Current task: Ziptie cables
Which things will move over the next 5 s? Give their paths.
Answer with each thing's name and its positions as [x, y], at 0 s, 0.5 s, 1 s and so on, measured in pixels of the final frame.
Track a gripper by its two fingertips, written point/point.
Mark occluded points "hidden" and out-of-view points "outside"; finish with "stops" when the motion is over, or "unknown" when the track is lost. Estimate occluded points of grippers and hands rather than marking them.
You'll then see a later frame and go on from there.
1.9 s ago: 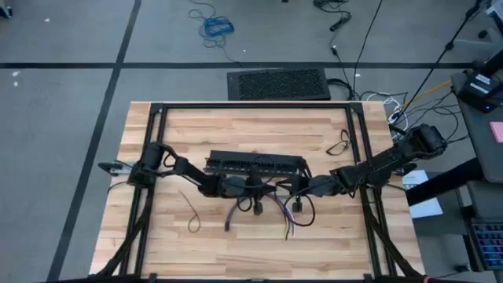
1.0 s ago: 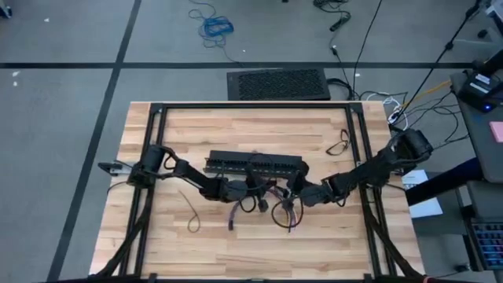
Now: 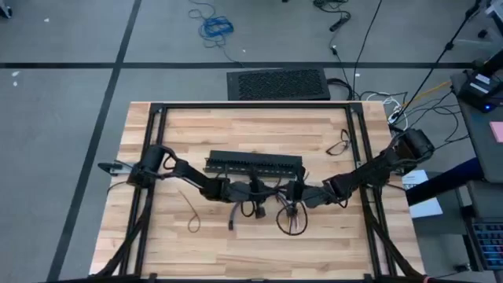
multicolored cable bundle: [266, 195] [266, 196] [266, 196] [266, 197] [266, 198] [266, 198] [266, 198] [267, 198] [268, 200] [269, 203] [271, 206]
black zip tie: [277, 186] [288, 189] [290, 191] [287, 193] [284, 195] [284, 195] [284, 195] [284, 195] [286, 195] [287, 195] [282, 186]
left gripper: [279, 189]/[279, 192] [279, 193]/[277, 201] [279, 195]/[276, 204] [279, 196]/[277, 202] [280, 197]/[277, 200] stops
right gripper: [277, 187]/[277, 190] [276, 194]/[277, 197] [277, 197]/[278, 200] [279, 197]/[280, 199] [280, 197]/[282, 199] [281, 197]/[282, 199] [281, 197]/[282, 199] [279, 196]/[281, 198] [277, 191]/[279, 194] [277, 182]/[277, 184] [277, 170]/[277, 173]

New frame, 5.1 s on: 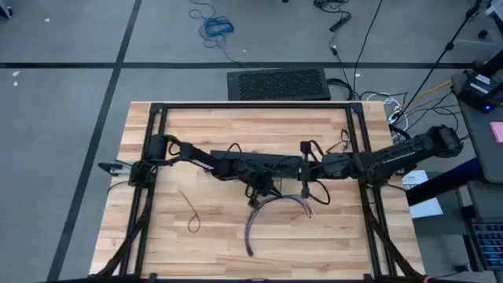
black zip tie: [281, 184] [281, 182] [282, 185] [283, 187] [281, 183] [281, 183] [278, 177] [274, 165] [273, 161] stops
black zip tie: [193, 216] [193, 216] [193, 216] [193, 216] [193, 216] [193, 216] [193, 216] [193, 216] [199, 216] [214, 214] [229, 212]
left gripper: [282, 196]/[280, 198] [283, 198]/[281, 200] [283, 197]/[279, 202] [283, 197]/[278, 204] [277, 189]/[275, 199] [250, 189]/[252, 200] [215, 198]/[222, 208] [190, 206]/[198, 212] [192, 209]/[196, 211] [198, 205]/[202, 206] [204, 202]/[209, 200]
right gripper: [277, 167]/[277, 171] [279, 167]/[279, 170] [290, 159]/[285, 171] [301, 151]/[291, 173] [314, 156]/[303, 168] [281, 196]/[285, 203] [275, 200]/[280, 204] [271, 194]/[275, 196] [266, 192]/[269, 194] [255, 193]/[257, 197] [243, 195]/[245, 200]

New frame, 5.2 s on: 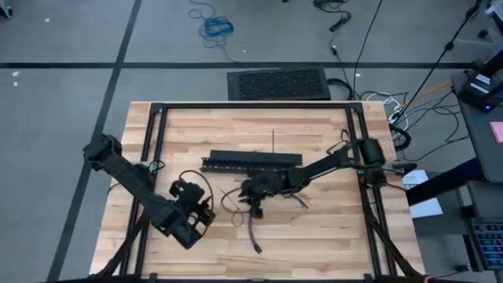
black zip tie: [235, 211] [234, 208] [234, 208] [237, 205] [239, 203] [242, 200] hidden hidden hidden hidden [277, 200]
right gripper: [239, 196]/[240, 201] [235, 200]/[237, 203] [235, 200]/[237, 204] [238, 200]/[240, 204] [241, 200]/[243, 204] [244, 200]/[246, 204] [251, 202]/[253, 205] [253, 201]/[255, 205] [253, 200]/[254, 203] [254, 200]/[255, 203] [262, 193]/[264, 196]

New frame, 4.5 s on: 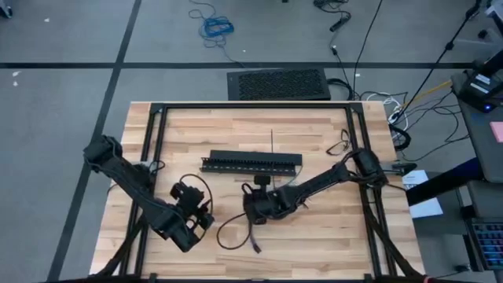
black zip tie: hidden [277, 200] [277, 200] [274, 201] [271, 202] [271, 203] [270, 203] [268, 199] [258, 206] [254, 210] [251, 211]
left gripper: [207, 201]/[211, 199] [206, 193]/[212, 199] [210, 190]/[216, 198] [223, 200]/[229, 209] [237, 206]/[241, 215] [249, 204]/[252, 211] [259, 200]/[261, 206] [261, 193]/[262, 196] [255, 202]/[256, 203] [237, 212]/[239, 214] [226, 217]/[228, 219]
right gripper: [254, 200]/[255, 203] [262, 193]/[264, 196] [268, 195]/[270, 197] [266, 199]/[267, 201] [263, 200]/[264, 202] [264, 201]/[265, 202] [264, 201]/[265, 202] [265, 199]/[266, 201] [270, 197]/[271, 202] [259, 202]/[264, 210] [250, 207]/[257, 215]

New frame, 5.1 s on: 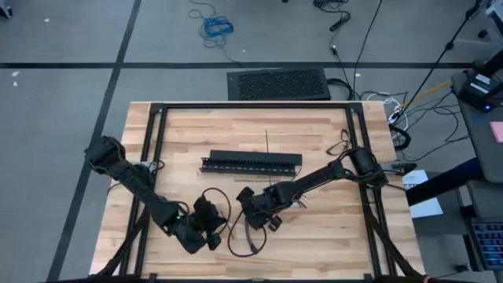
black zip tie: [269, 160] [269, 160] [275, 165] [288, 171] [296, 167] [303, 164] stops
black zip tie: [251, 211] [250, 211] [244, 211] [236, 209] [237, 207] stops
left gripper: [224, 218]/[226, 220] [224, 217]/[227, 219] [225, 214]/[227, 217] [225, 209]/[227, 212] [225, 204]/[227, 206] [225, 199]/[227, 200] [235, 200]/[237, 203] [237, 201]/[238, 204] [237, 201]/[239, 204] [237, 202]/[239, 206] [237, 200]/[238, 210]
right gripper: [248, 208]/[256, 215] [248, 208]/[253, 213] [248, 205]/[251, 208] [247, 200]/[250, 203] [244, 199]/[247, 202] [241, 199]/[244, 202] [240, 203]/[243, 206] stops

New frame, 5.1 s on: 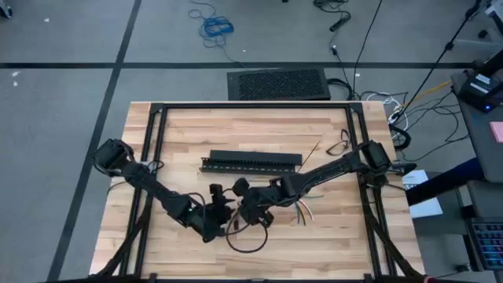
left gripper: [237, 200]/[237, 211] [241, 203]/[241, 212] [242, 203]/[242, 211] [242, 204]/[242, 209] [242, 203]/[242, 208] [240, 200]/[240, 207] [238, 197]/[238, 207] [224, 191]/[223, 206] [221, 200]/[227, 208] [233, 210]/[237, 218] [234, 206]/[238, 214]
right gripper: [239, 204]/[241, 207] [239, 204]/[241, 207] [240, 201]/[242, 205] [241, 199]/[244, 203] [244, 194]/[246, 199] [248, 187]/[250, 194] [252, 180]/[255, 188] [281, 178]/[274, 193] [289, 185]/[283, 194] [289, 191]/[285, 201] [286, 193]/[284, 199]

